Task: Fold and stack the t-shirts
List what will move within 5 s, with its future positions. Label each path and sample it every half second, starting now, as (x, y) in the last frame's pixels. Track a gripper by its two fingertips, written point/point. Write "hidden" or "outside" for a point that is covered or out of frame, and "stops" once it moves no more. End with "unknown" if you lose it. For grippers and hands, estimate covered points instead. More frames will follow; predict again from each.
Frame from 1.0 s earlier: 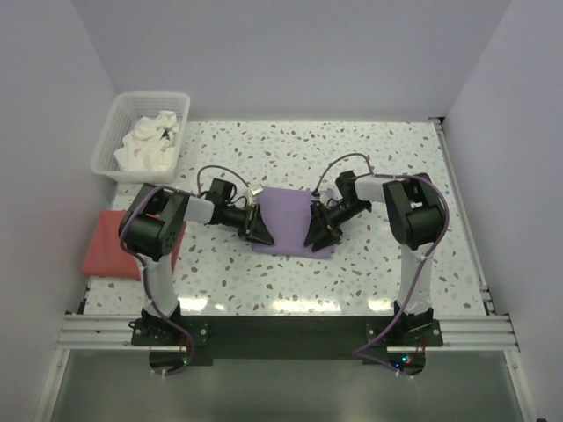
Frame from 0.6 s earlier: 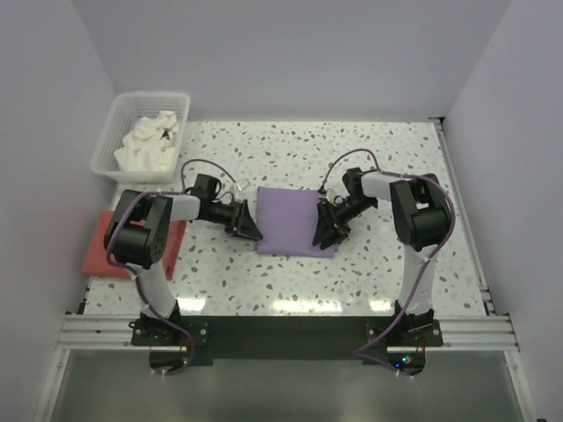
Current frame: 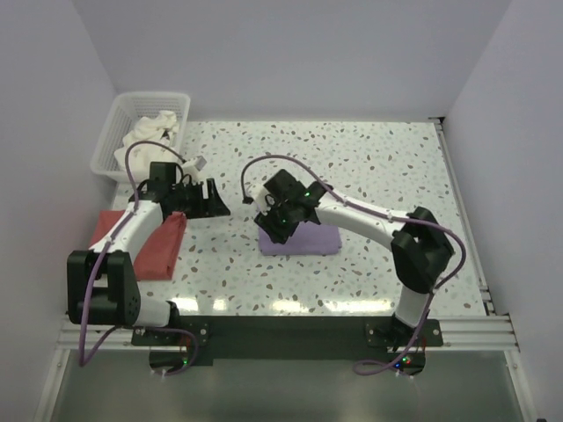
folded purple t-shirt: (296, 221) (296, 221) (296, 221) (296, 222) (293, 223) (290, 226) (275, 228) (241, 224) (207, 223) (179, 225) (171, 223)
robot's left gripper: (213, 214)/(229, 212) (209, 216)/(227, 213) (214, 226)/(231, 220) (234, 228)/(250, 216) (256, 230)/(267, 218) (267, 235)/(273, 227) (265, 231)/(266, 230) (226, 223)/(227, 223) (195, 219)/(196, 219) (171, 222)/(172, 222) (165, 220)/(166, 220)
robot's right gripper: (274, 240)/(279, 231) (260, 256)/(265, 243) (264, 248)/(264, 247) (262, 239)/(262, 238) (258, 241)/(258, 240) (254, 243)/(254, 243) (248, 256)/(255, 240) (275, 239)/(287, 212) (288, 252)/(299, 225) (292, 255)/(302, 227) (293, 255)/(303, 227)

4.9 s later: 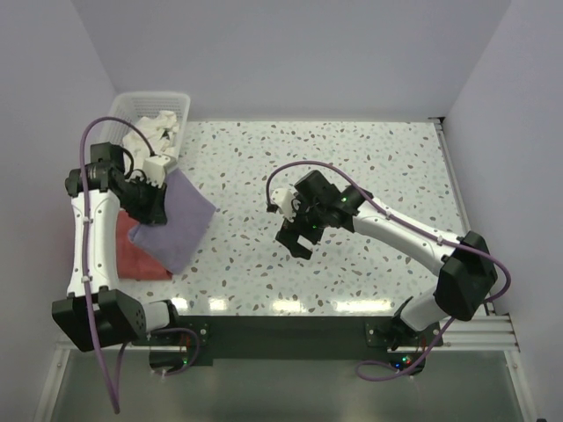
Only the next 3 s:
folded purple t-shirt: (172, 222) (161, 225) (150, 232) (146, 238) (143, 244) stops
robot's left gripper: (165, 220)/(166, 220) (153, 220)/(154, 221) (135, 228)/(136, 228) (124, 235)/(125, 236) (92, 220)/(114, 228) (154, 170)/(179, 188) (215, 191)/(236, 205)
robot's right gripper: (293, 255)/(303, 228) (294, 255)/(304, 227) (295, 255)/(305, 227) (295, 256)/(305, 228) (298, 256)/(308, 229) (314, 225)/(333, 206) (353, 213)/(379, 204)

